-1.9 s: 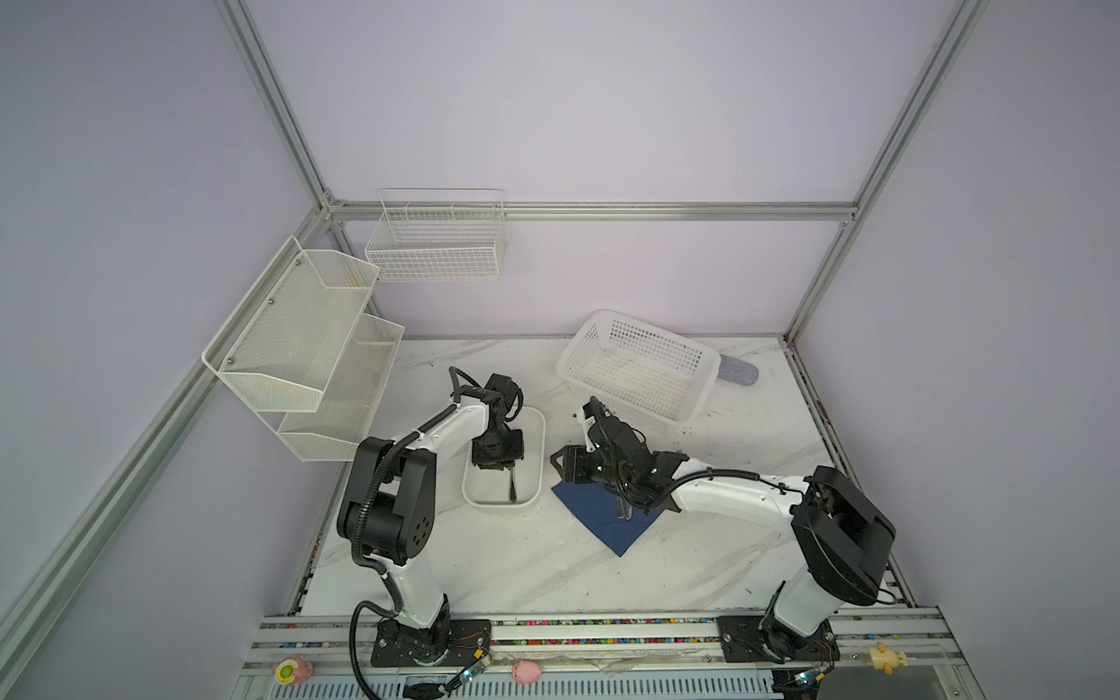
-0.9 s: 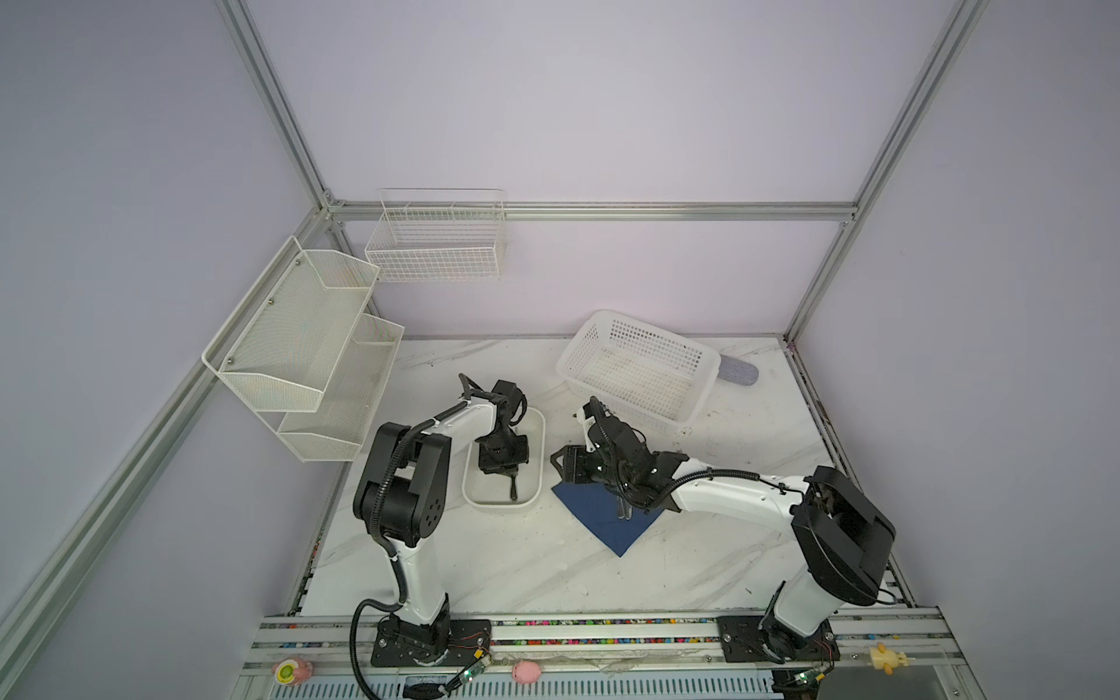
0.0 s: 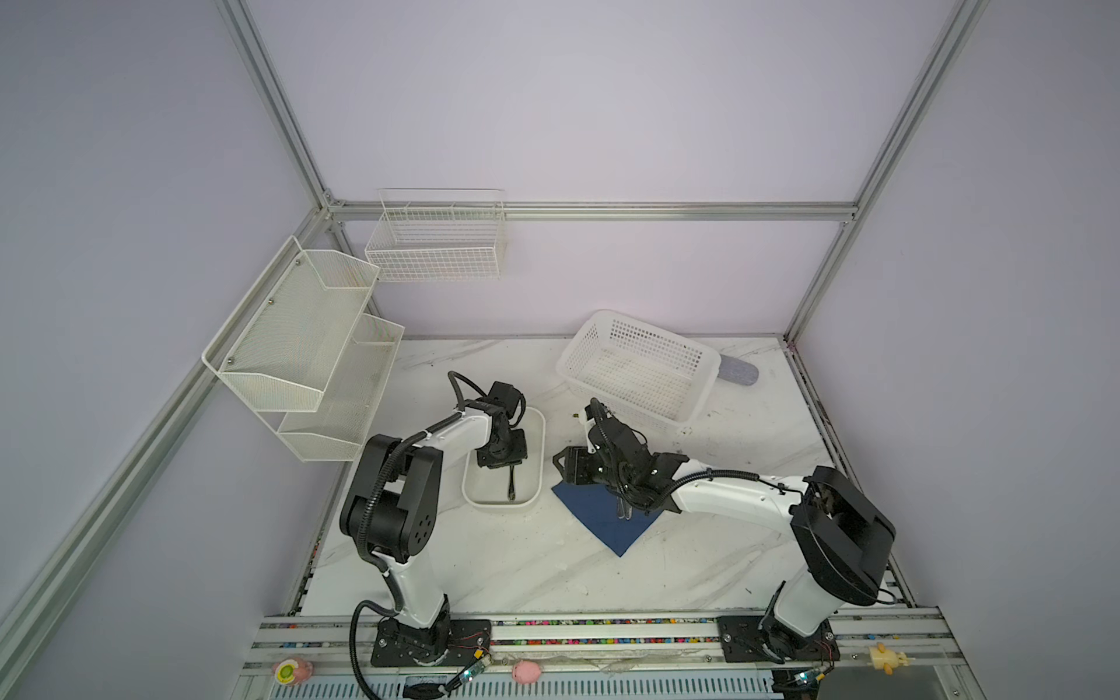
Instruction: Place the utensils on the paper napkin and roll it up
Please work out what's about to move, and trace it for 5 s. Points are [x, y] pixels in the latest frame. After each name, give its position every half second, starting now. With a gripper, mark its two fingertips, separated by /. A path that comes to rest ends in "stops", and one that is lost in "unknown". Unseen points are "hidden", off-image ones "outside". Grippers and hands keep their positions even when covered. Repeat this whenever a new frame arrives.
metal knife: [511, 466] [511, 466] [511, 466] [511, 466] [513, 455] [516, 450] [515, 448] [527, 446] [529, 446] [515, 482] [515, 485]
small white tray: [504, 459] [504, 459] [504, 459] [504, 459] [506, 453] [507, 442] [507, 441] [507, 439] [509, 439] [498, 480] [497, 483]
left gripper: [504, 464]/[520, 462] [504, 468]/[518, 466] [504, 466]/[518, 464] [504, 466]/[517, 464] [506, 457]/[520, 455] [511, 453]/[525, 452] [507, 453]/[521, 452] [515, 448]/[529, 446] [506, 478]/[520, 474] [506, 519]/[521, 512] [511, 504]/[525, 497]

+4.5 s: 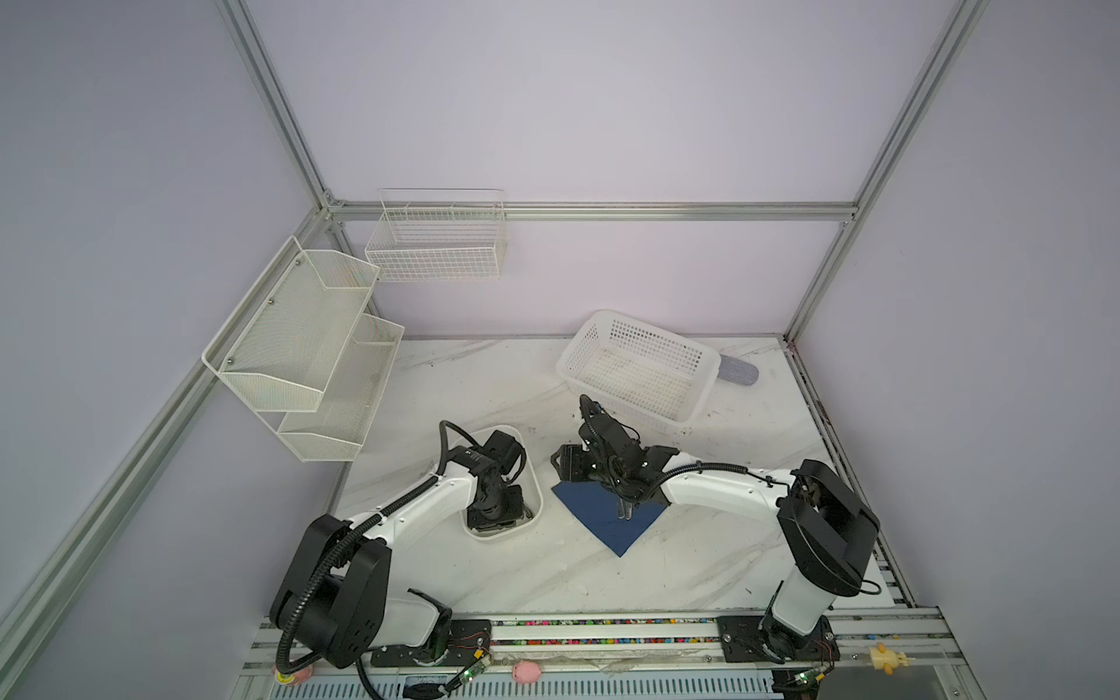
left gripper: [506, 521]/[521, 514] [511, 503]/[525, 496] [513, 494]/[527, 487] [510, 495]/[525, 488] [509, 493]/[523, 486] [507, 492]/[521, 486] [502, 496]/[514, 491] [497, 493]/[507, 489] [499, 484]/[507, 481] [501, 477]/[509, 476] [502, 471]/[511, 469]

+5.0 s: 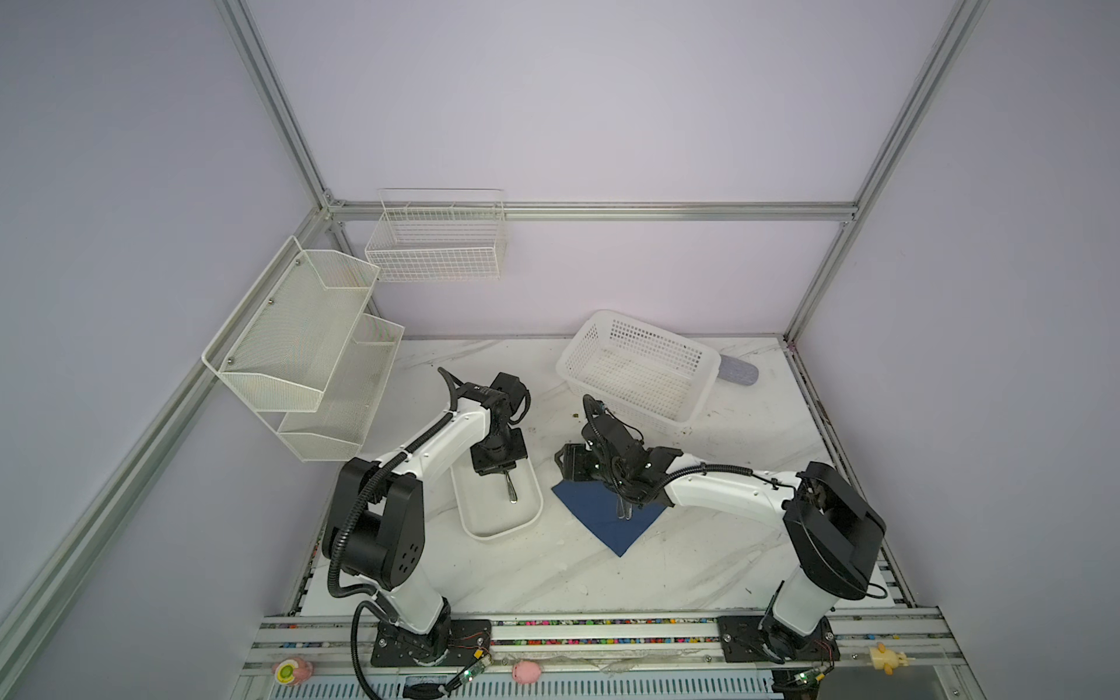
metal knife: [506, 466] [509, 462] [519, 460] [555, 459] [590, 472] [601, 475] stops
left gripper: [502, 471]/[511, 469] [506, 469]/[515, 467] [515, 466]/[524, 464] [550, 462]/[558, 461] [587, 470]/[594, 469] [596, 473]/[605, 473] [600, 477]/[608, 476] [597, 479]/[609, 477] [590, 476]/[603, 475] [583, 474]/[597, 472] [563, 492]/[579, 490]
right gripper: [562, 473]/[555, 455] [565, 469]/[558, 452] [575, 464]/[568, 447] [597, 458]/[591, 440] [621, 463]/[618, 445] [626, 465]/[622, 447] stops

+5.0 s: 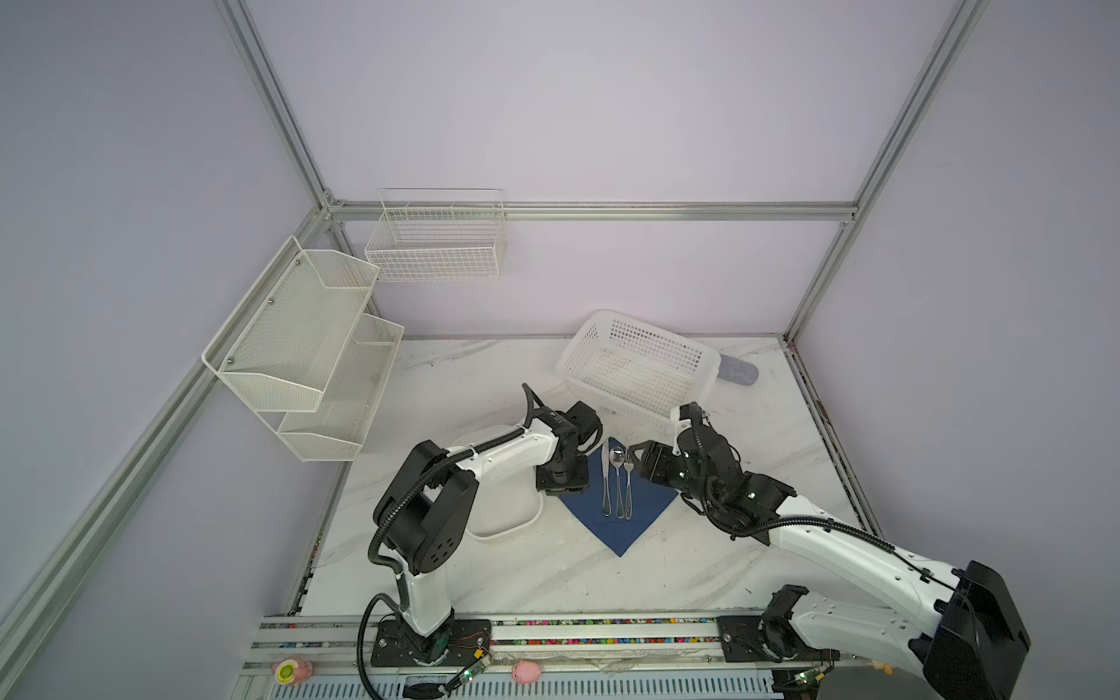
left gripper: [563, 492]/[579, 490] [543, 513]/[558, 511] [548, 511]/[560, 504] [572, 514]/[579, 504] [580, 513]/[584, 506] [586, 513]/[589, 507] [586, 514]/[590, 509] [595, 507]/[598, 502] [603, 507]/[606, 502] [602, 513]/[605, 508] [597, 514]/[600, 509]
right gripper: [632, 469]/[630, 450] [635, 521]/[639, 506] [628, 534]/[632, 518] [627, 546]/[630, 532] [623, 546]/[628, 534] [621, 541]/[625, 534] [621, 521]/[625, 516] [626, 507]/[629, 502] [628, 501]/[632, 495] [630, 497]/[633, 490] [642, 504]/[646, 494]

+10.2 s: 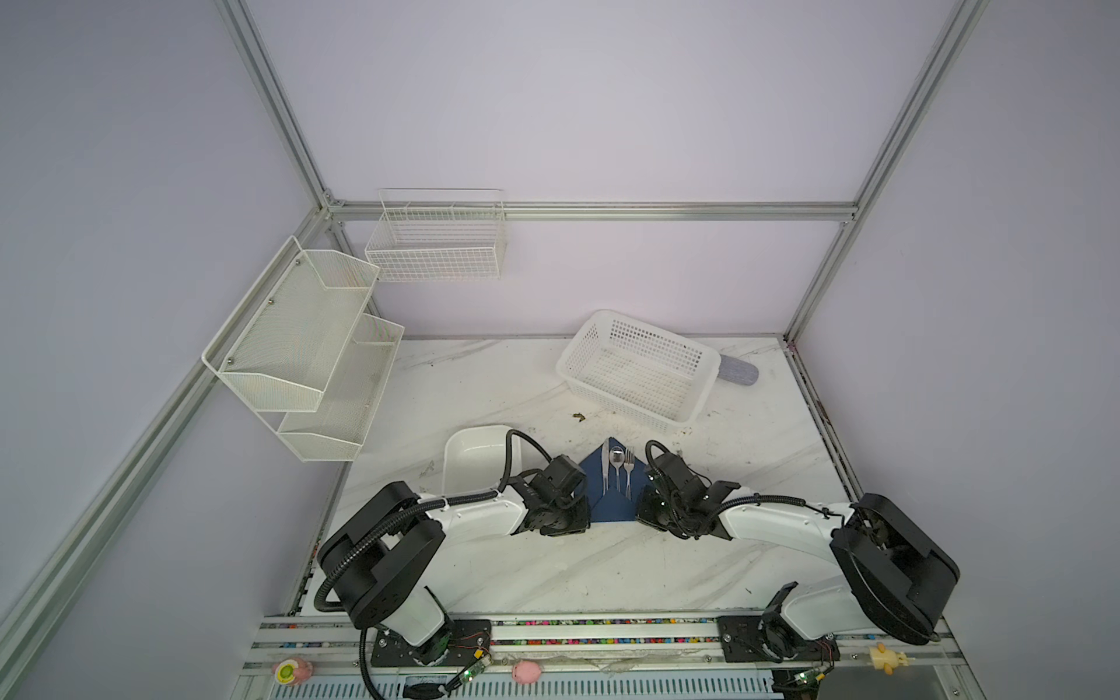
left gripper: [583, 528]/[590, 520] [577, 521]/[583, 514] [609, 518]/[614, 513] [622, 514]/[627, 509] stops
right gripper: [637, 516]/[641, 509] [637, 516]/[641, 509] [639, 516]/[642, 509] [643, 516]/[647, 508] [658, 507]/[662, 494] [670, 506]/[677, 491] [666, 508]/[673, 493] [663, 500]/[668, 489] stops

